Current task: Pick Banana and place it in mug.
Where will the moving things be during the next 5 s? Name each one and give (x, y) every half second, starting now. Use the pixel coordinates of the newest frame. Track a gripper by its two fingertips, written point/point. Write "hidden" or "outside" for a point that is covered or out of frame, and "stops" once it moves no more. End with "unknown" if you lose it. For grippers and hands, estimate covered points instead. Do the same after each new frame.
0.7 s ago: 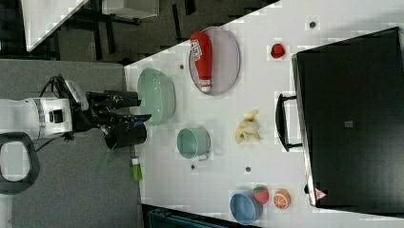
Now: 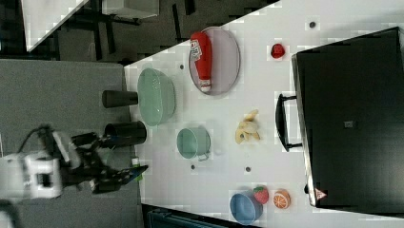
yellow peeled toy banana: (247, 128) (247, 128) (247, 127) (245, 125) (243, 123) (198, 124) (162, 128) (151, 143) (158, 148) (175, 147) (189, 146)
black robot gripper: (118, 138)/(148, 167) (181, 140)/(202, 163) (229, 140)/(244, 157) (232, 134)/(246, 145) (235, 128)/(247, 134) (191, 130)/(206, 135) (155, 134)/(172, 139) (145, 148)/(160, 153) (150, 150)/(163, 158) (162, 146)/(174, 158) (170, 143)/(181, 159)

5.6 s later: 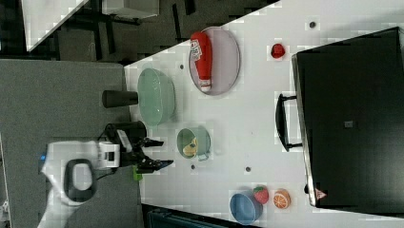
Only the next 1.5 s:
black robot gripper: (163, 143)/(174, 161) (160, 142)/(172, 166) (157, 140)/(171, 171) (155, 139)/(170, 174)

